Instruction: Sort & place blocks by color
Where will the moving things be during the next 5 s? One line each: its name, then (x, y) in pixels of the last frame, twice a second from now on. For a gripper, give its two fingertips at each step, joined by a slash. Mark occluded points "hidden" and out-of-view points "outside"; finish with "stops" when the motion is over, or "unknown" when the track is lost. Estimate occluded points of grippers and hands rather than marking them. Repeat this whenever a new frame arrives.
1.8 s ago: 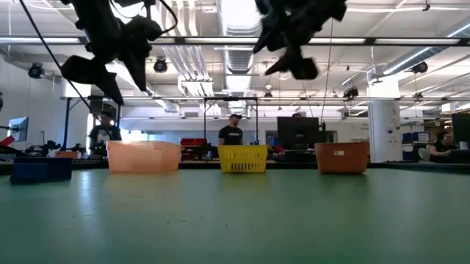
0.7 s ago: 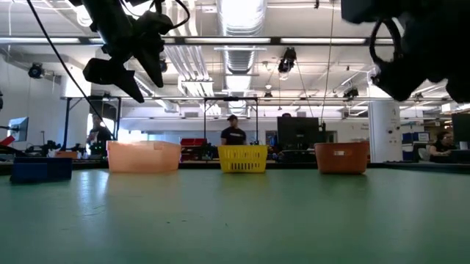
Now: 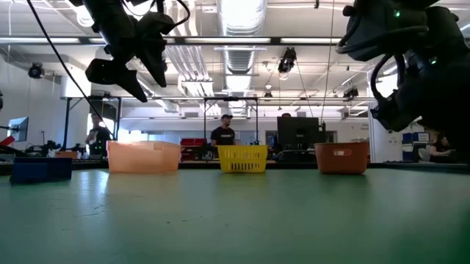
long red block: hidden hidden (364, 131) (331, 135) hidden hidden hidden hidden hidden hidden hidden
long blue block: (42, 169) (42, 169) (42, 169) (42, 169) (42, 169) (42, 169) (42, 169) (42, 169) (42, 169) (42, 169) (53, 162)
robot's left gripper: (145, 99)/(162, 87) (145, 100)/(162, 87) (150, 97)/(166, 83) (168, 77)/(184, 59) (165, 59)/(179, 39) (156, 69)/(171, 51) (102, 106)/(123, 96) (73, 143)/(89, 142) (55, 159)/(62, 163) (56, 160)/(61, 162) (60, 159)/(63, 160)
robot's right gripper: outside outside (342, 126)/(352, 130) (314, 122)/(323, 122) (313, 128)/(325, 127) (309, 122)/(321, 123) (304, 105)/(316, 107) stops

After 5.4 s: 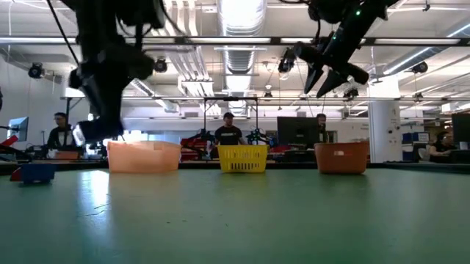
long blue block: (98, 131) (228, 65) (232, 97) (236, 128) (240, 160) stops
robot's left gripper: (108, 123)/(112, 122) (222, 61)/(226, 56) (237, 101)/(242, 97) (236, 118)/(241, 114) (234, 118)/(243, 112) (237, 83)/(244, 72) (233, 66)/(238, 54) stops
robot's right gripper: (307, 92)/(317, 95) (307, 65)/(316, 70) (305, 63)/(313, 68) (305, 63)/(313, 68) (305, 63)/(313, 68) (303, 56)/(310, 65) (352, 21)/(366, 35) outside outside outside outside

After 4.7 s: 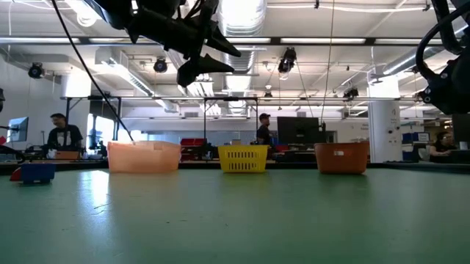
red studded block: hidden (467, 122) (396, 152) (388, 159) (381, 166) (371, 168) (351, 149) (332, 129) (333, 137) (334, 144) (334, 149)
orange block: hidden hidden (420, 160) (416, 164) (411, 168) (408, 172) stops
robot's left gripper: (231, 69)/(237, 57) (231, 69)/(237, 57) (231, 69)/(237, 57) (231, 69)/(237, 57) (231, 69)/(237, 57) (231, 69)/(237, 57) (231, 69)/(237, 56) (231, 69)/(237, 57) (230, 72)/(236, 60) (178, 121)/(188, 113) (87, 131)/(92, 127)
robot's right gripper: outside outside (387, 143)/(398, 143) (370, 150)/(392, 151) (354, 156)/(376, 159) (359, 176)/(373, 177) (320, 122)/(331, 128) (321, 128)/(332, 131) (317, 128)/(335, 134) (316, 101)/(332, 109) (317, 98)/(332, 106)

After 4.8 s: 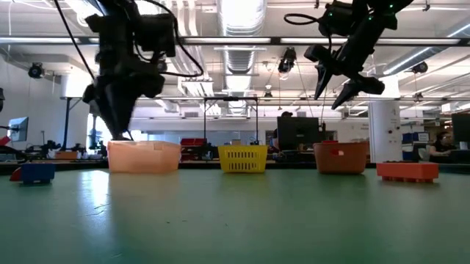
small blue block: (37, 173) (37, 173) (37, 173) (37, 173) (46, 164) (113, 152) (180, 141) (248, 130) hidden hidden hidden
robot's left gripper: (115, 134)/(123, 130) (65, 128)/(67, 124) (46, 146)/(46, 142) (38, 170)/(39, 169) (46, 169)/(47, 168) (210, 93)/(215, 88) (239, 99)/(246, 95) (244, 131)/(252, 126) (241, 128)/(255, 118) (237, 74)/(247, 59) (227, 59)/(236, 43)
robot's right gripper: (317, 98)/(332, 106) (317, 98)/(332, 106) (317, 98)/(332, 106) (317, 98)/(332, 106) (317, 96)/(333, 105) (320, 74)/(335, 84) (321, 73)/(335, 83) (321, 73)/(335, 83) (321, 73)/(335, 83) (318, 64)/(332, 78) (370, 84)/(393, 93)

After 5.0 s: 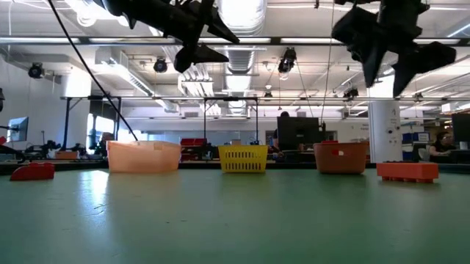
orange block: (408, 172) (408, 172) (407, 172) (389, 157) (313, 82) (236, 7) (236, 9) (236, 10) (210, 60) (133, 124) (136, 140)
robot's left gripper: (227, 59)/(236, 43) (226, 61)/(235, 45) (226, 59)/(235, 43) (227, 57)/(236, 40) (224, 28)/(229, 7) outside (245, 14)/outside (247, 8)/outside (221, 61)/(224, 52) (137, 122)/(144, 123) (136, 144)/(144, 145)
robot's right gripper: (370, 84)/(393, 93) (390, 125)/(419, 126) (405, 165)/(423, 160) (409, 177)/(417, 174) (294, 94)/(301, 103) (231, 1)/(234, 14) (231, 4)/(233, 17) (230, 2)/(233, 19) (246, 23)/(254, 44) (252, 25)/(261, 44) (253, 26)/(261, 45)

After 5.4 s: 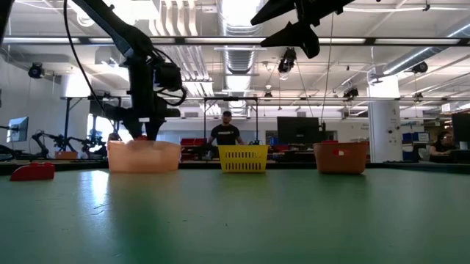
curved red block: (33, 172) (33, 172) (33, 172) (33, 172) (33, 172) (33, 172) (33, 172) (34, 172) (34, 172) (95, 108) (195, 1)
robot's left gripper: (139, 145)/(147, 146) (133, 145)/(145, 145) (142, 123)/(153, 122) (161, 88)/(170, 82) (121, 97)/(134, 85) (25, 153)/(32, 153) (31, 155)/(33, 156) (35, 156)/(37, 158) (30, 170)/(31, 173) (77, 150)/(80, 148) (197, 6)/outside
robot's right gripper: (253, 26)/(261, 45) (253, 26)/(261, 45) (253, 26)/(261, 45) (253, 29)/(261, 45) (254, 32)/(263, 43) (253, 31)/(262, 42) (252, 30)/(262, 42) (253, 31)/(262, 43) (253, 31)/(262, 43) (252, 30)/(261, 41) outside

